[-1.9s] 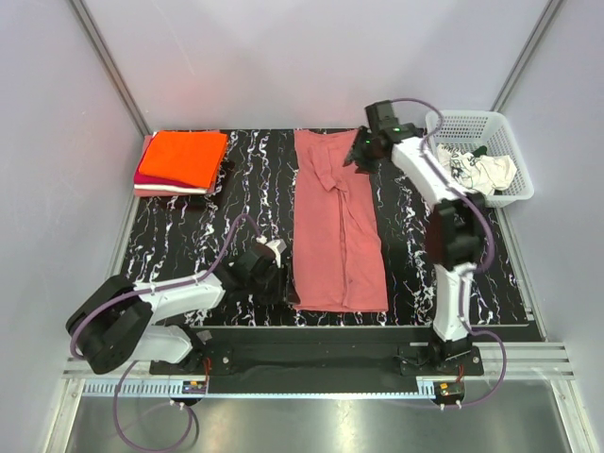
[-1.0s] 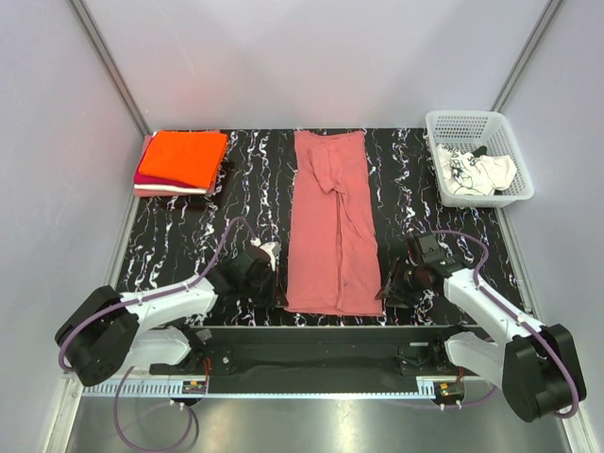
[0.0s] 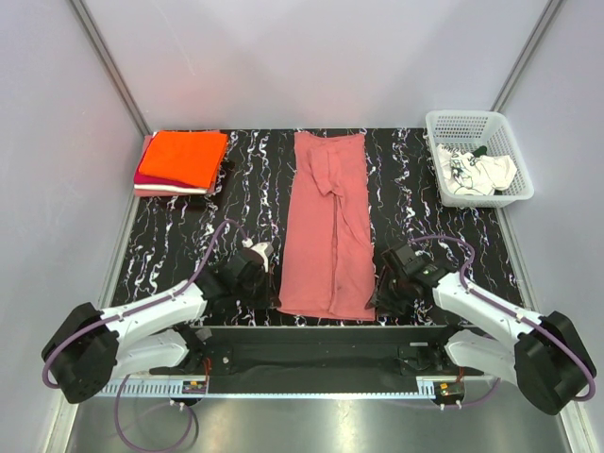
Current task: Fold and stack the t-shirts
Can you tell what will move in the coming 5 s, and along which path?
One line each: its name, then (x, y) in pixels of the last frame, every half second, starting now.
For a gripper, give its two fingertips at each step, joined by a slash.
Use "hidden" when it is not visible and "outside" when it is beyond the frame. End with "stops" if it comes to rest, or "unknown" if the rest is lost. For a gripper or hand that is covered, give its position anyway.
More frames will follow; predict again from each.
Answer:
salmon pink t-shirt: (328, 230) (328, 231) (328, 232) (326, 234) (326, 234) (327, 234) (329, 213) (329, 195) (329, 190) (329, 190) (329, 195)
robot's left gripper: (280, 304)/(280, 304) (280, 304)/(280, 304) (279, 305)/(279, 305) (275, 306)/(275, 306) (275, 305)/(275, 305) (281, 307)/(281, 307) (304, 253)/(304, 253) (298, 188)/(298, 188) (289, 188)/(294, 186) (277, 209)/(289, 207) (291, 232)/(291, 232)
robot's right gripper: (367, 307)/(375, 312) (369, 313)/(369, 314) (367, 318)/(376, 322) (368, 315)/(375, 318) (364, 318)/(369, 320) (370, 315)/(370, 315) (373, 249)/(373, 249) (365, 179)/(365, 179) (361, 171)/(367, 172) (367, 200)/(380, 203) (369, 232)/(372, 233)

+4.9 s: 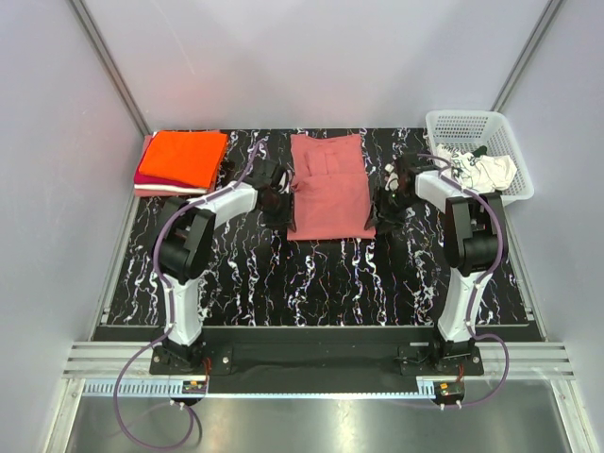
salmon pink t-shirt: (329, 190) (327, 211) (327, 213) (327, 213) (326, 213) (326, 213) (326, 213) (327, 218) (329, 227) (329, 225) (328, 211)
robot's left gripper: (287, 230)/(294, 229) (286, 258)/(291, 258) (295, 228)/(301, 228) (279, 193)/(288, 192) (269, 250)/(284, 249) (278, 274)/(291, 271) (283, 271)/(292, 268) (288, 271)/(288, 271) (288, 278)/(288, 278) (285, 267)/(285, 267) (283, 202)/(283, 202)
robot's right gripper: (366, 228)/(377, 232) (373, 253)/(374, 253) (373, 253)/(382, 257) (374, 251)/(384, 255) (372, 260)/(386, 269) (369, 261)/(381, 269) (372, 262)/(374, 264) (374, 269)/(374, 269) (384, 276)/(384, 276) (389, 261)/(389, 261) (377, 191)/(377, 191)

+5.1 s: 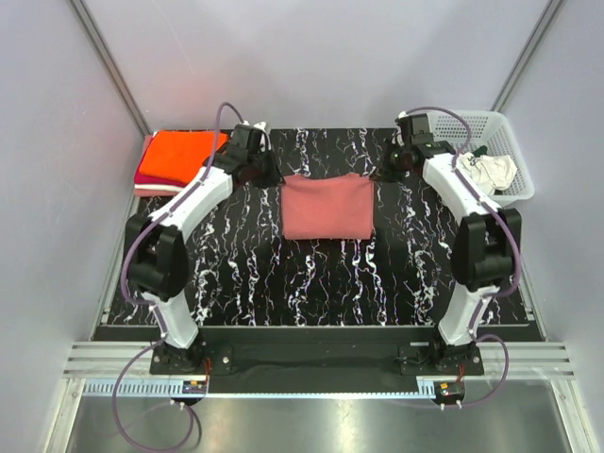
salmon pink t-shirt: (327, 207) (325, 181) (325, 166) (325, 167) (326, 174) (328, 206) (330, 229) (331, 228) (331, 213) (331, 205) (331, 204)
robot's left gripper: (283, 182)/(283, 182) (283, 159)/(283, 159) (288, 134)/(288, 134) (290, 147)/(290, 147) (287, 175)/(287, 175) (285, 249)/(285, 249) (277, 269)/(277, 269) (283, 216)/(283, 216) (292, 176)/(293, 176) (281, 166)/(294, 162) (307, 190)/(319, 189)
robot's right gripper: (372, 178)/(372, 178) (364, 154)/(364, 154) (365, 137)/(365, 137) (366, 150)/(366, 150) (375, 177)/(375, 177) (375, 248)/(375, 248) (387, 268)/(387, 268) (385, 216)/(385, 216) (374, 175)/(374, 175) (369, 160)/(379, 165) (364, 186)/(365, 187)

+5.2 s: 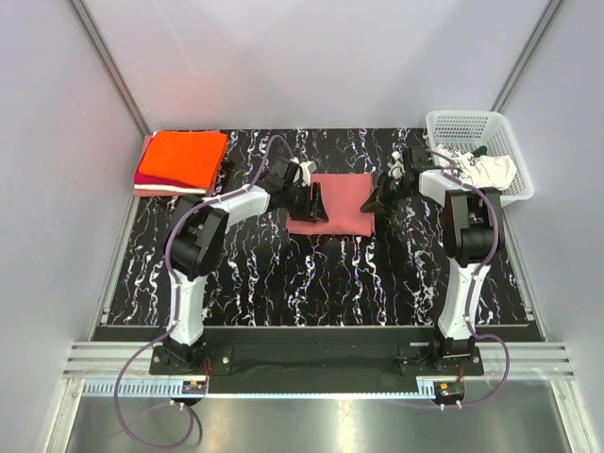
salmon pink t-shirt: (331, 204) (331, 204) (332, 204) (332, 205) (332, 205) (333, 205) (334, 206) (334, 206) (332, 210) (324, 215) (290, 204)
robot's left gripper: (315, 220)/(327, 219) (313, 206)/(325, 205) (301, 213)/(312, 211) (282, 202)/(296, 199) (281, 203)/(295, 200) (285, 201)/(298, 197) (293, 198)/(304, 193) (296, 198)/(304, 195) (304, 207)/(304, 207) (303, 200)/(303, 200) (262, 180)/(262, 180)
robot's right gripper: (362, 210)/(362, 210) (353, 199)/(353, 199) (339, 222)/(339, 222) (358, 206)/(370, 211) (370, 222)/(379, 224) (378, 227)/(378, 227) (377, 227)/(379, 227) (379, 207)/(386, 210) (383, 202)/(390, 205) (385, 201)/(393, 204) (385, 196)/(393, 200)

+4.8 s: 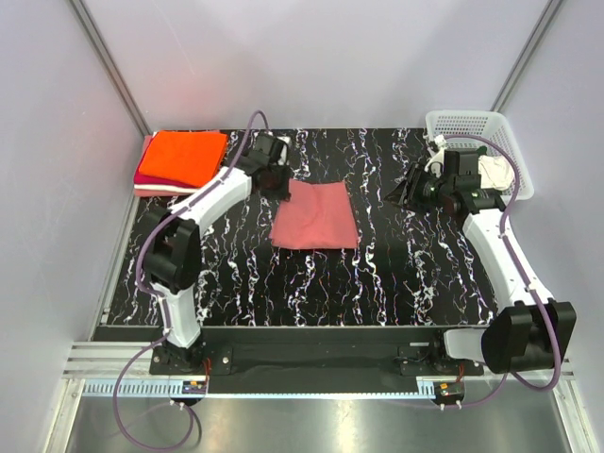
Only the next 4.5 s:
salmon pink t-shirt: (315, 216) (250, 184) (223, 169) (199, 154) (189, 152) (185, 157) (184, 157) (181, 157) stops
robot's left gripper: (287, 197)/(287, 197) (237, 159)/(237, 159) (206, 136)/(206, 136) (186, 122)/(186, 122) (154, 125)/(155, 125) (135, 137)/(159, 139) (162, 130)/(183, 129) (157, 167)/(173, 163) (151, 141)/(172, 136) (281, 189)/(306, 201)
robot's right gripper: (386, 199)/(394, 202) (383, 193)/(391, 196) (379, 191)/(387, 195) (378, 189)/(386, 193) (378, 190)/(386, 194) (378, 191)/(387, 196) (379, 186)/(390, 191) (379, 186)/(390, 191) (378, 184)/(392, 190) (382, 186)/(403, 198)

